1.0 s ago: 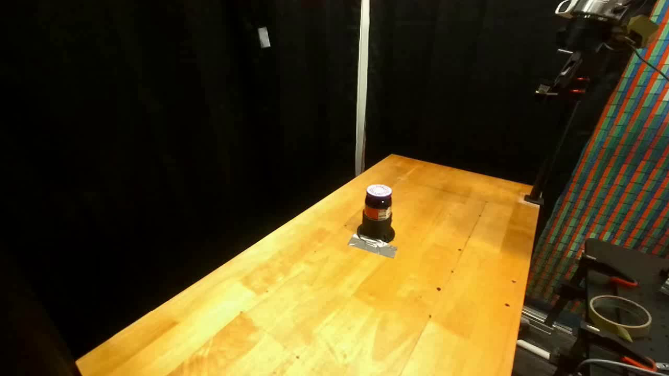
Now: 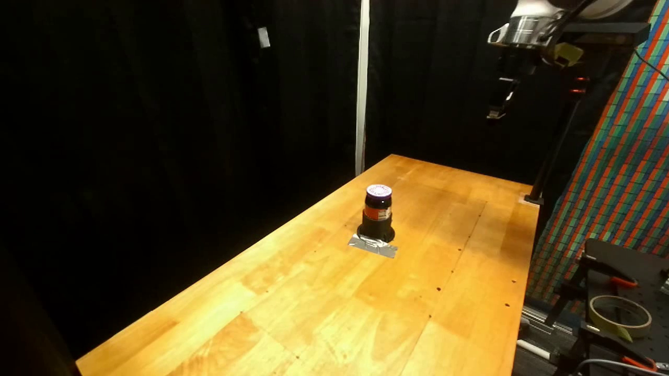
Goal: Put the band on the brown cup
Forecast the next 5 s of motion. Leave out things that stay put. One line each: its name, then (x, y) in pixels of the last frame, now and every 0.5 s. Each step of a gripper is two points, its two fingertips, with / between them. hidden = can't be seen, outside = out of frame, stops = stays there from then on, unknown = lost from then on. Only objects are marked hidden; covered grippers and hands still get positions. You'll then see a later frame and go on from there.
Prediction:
thin rubber band: (495, 113) (452, 134) (408, 155) (371, 173) (365, 179) (372, 187) (387, 192) (389, 190) (390, 191) stops
gripper: (498, 122)/(492, 126) (434, 144)/(428, 152) (397, 167)/(391, 175) (375, 176)/(366, 181) (373, 189)/(361, 197) (384, 196)/(373, 208) (401, 192)/(393, 206) (402, 185)/(396, 198) (400, 187)/(397, 201) (407, 189)/(406, 204) (409, 195)/(410, 206)

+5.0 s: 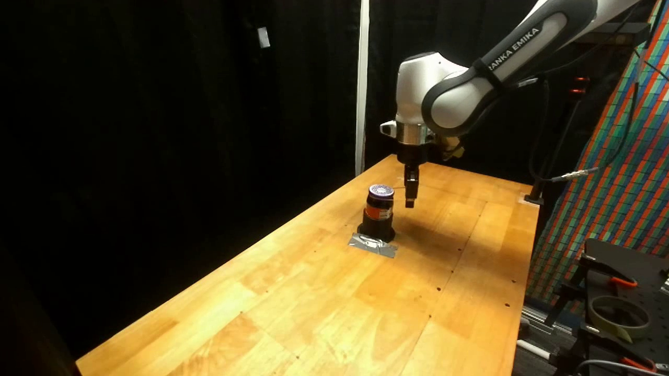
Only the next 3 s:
thin rubber band: (392, 194) (393, 193) (398, 194) (397, 194) (394, 191) (378, 197) (378, 197)
gripper: (409, 195)/(410, 206) (411, 192)/(411, 195) (422, 197)/(422, 200) (431, 197)/(431, 200) (413, 187)/(413, 189) (412, 176)/(412, 181) (426, 158)/(420, 175)

